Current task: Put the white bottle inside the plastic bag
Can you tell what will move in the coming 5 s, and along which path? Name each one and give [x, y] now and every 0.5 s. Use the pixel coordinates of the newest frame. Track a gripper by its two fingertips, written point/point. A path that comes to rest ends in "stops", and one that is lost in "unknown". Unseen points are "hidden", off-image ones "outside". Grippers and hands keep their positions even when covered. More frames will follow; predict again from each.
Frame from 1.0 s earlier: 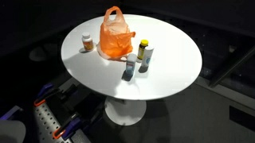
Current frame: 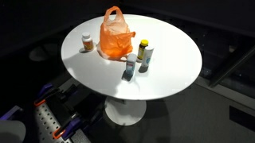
white bottle with blue and red label: [131, 65] [131, 65] [131, 65] [131, 65] [131, 65] [131, 65] [131, 65] [131, 65] [131, 65] [128, 55] [123, 33]
black robot gripper: outside outside [95, 11]/[119, 25] [106, 27]/[130, 39] [110, 33]/[134, 43] [115, 43]/[135, 51] [119, 52]/[137, 59] [123, 56]/[138, 62] [127, 58]/[137, 62] [125, 47]/[134, 51] [119, 24]/[129, 29]

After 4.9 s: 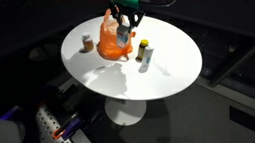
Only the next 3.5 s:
white bottle with blue and red label: [123, 35] [119, 19] [117, 17] [120, 28] [125, 37] hidden hidden hidden
orange plastic bag: [116, 37] [116, 37] [116, 37] [116, 37] [119, 38] [121, 39] stops
black robot gripper: [120, 27]/[130, 31] [116, 10]/[126, 14] [114, 8]/[123, 12] [117, 20]/[126, 23] [122, 29]/[130, 31] [123, 33]/[134, 35] [122, 35]/[137, 37] [120, 27]/[137, 33]

